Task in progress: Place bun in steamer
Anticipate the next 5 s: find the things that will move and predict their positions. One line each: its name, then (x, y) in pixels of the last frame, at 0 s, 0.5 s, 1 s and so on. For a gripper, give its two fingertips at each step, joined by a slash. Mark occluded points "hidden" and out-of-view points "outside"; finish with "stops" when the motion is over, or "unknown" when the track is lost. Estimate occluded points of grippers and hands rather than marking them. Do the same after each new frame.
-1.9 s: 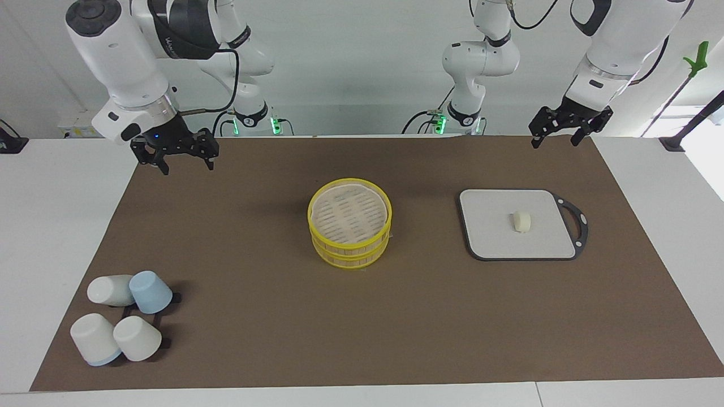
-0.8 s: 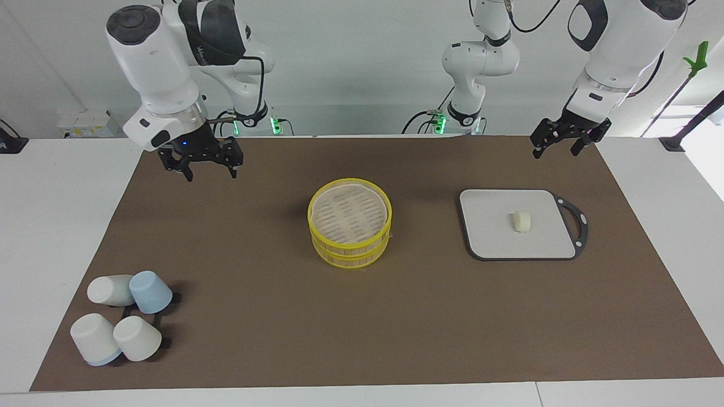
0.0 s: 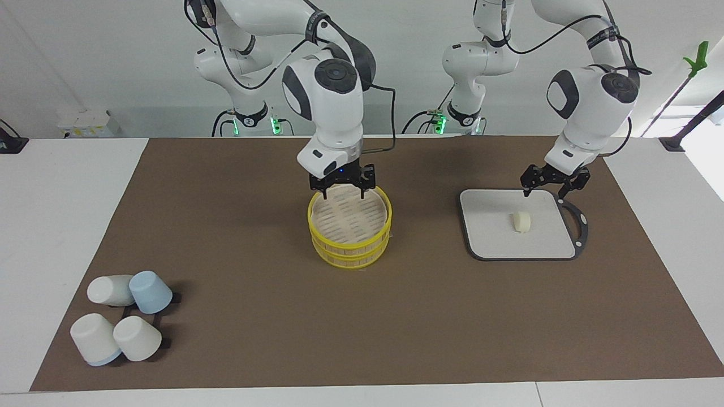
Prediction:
yellow-rimmed bamboo steamer lid: (350, 216) (350, 216) (350, 216) (349, 216) (344, 215) (321, 223) (237, 258) (215, 251) (209, 250) (211, 250) (216, 250)
small white bun: (521, 222) (521, 222) (521, 222) (522, 222) (525, 222) (523, 219) (486, 212) (390, 208) (355, 215) (349, 217) (348, 217)
robot's left gripper: (528, 196)/(560, 197) (517, 215)/(548, 218) (513, 222)/(543, 225) (514, 224)/(537, 227) (521, 225)/(526, 226) (526, 218)/(533, 219) (481, 215)/(487, 214) (374, 210)/(381, 210) (348, 221)/(355, 221) (336, 221)/(354, 221) (358, 210)/(389, 207)
robot's right gripper: (327, 198)/(361, 197) (371, 201)/(402, 201) (376, 206)/(406, 206) (381, 210)/(400, 210) (388, 215)/(391, 215) (363, 223)/(367, 223) (284, 249)/(287, 249) (263, 243)/(266, 243) stops

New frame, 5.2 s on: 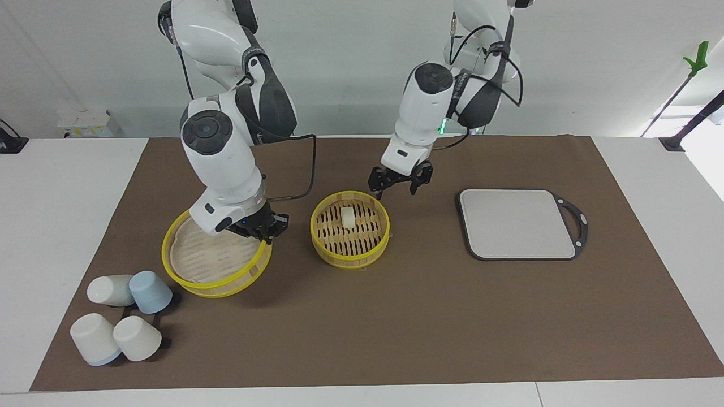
yellow-rimmed bamboo steamer lid: (217, 250) (285, 232) (328, 222) (339, 221) (350, 219) stops
robot's left gripper: (379, 199)/(410, 194) (495, 183)/(526, 178) (533, 166)/(567, 163) (535, 155)/(570, 153) (534, 155)/(569, 153) (538, 155)/(575, 152) (544, 148)/(581, 145) stops
robot's right gripper: (265, 242)/(268, 242) (334, 225)/(337, 225) (380, 218)/(383, 218) (394, 216)/(396, 216) (390, 220)/(393, 220) (389, 219)/(392, 219) (389, 217)/(391, 217) (387, 216)/(392, 216) (357, 221)/(389, 222) (272, 222)/(311, 218) (197, 212)/(238, 205)

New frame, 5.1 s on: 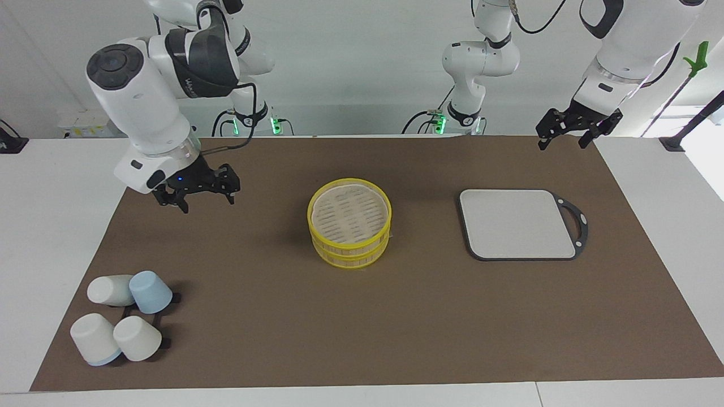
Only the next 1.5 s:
robot's right gripper: (187, 209)/(229, 201) (177, 185)/(218, 179) (163, 184)/(204, 180) (164, 184)/(205, 180)

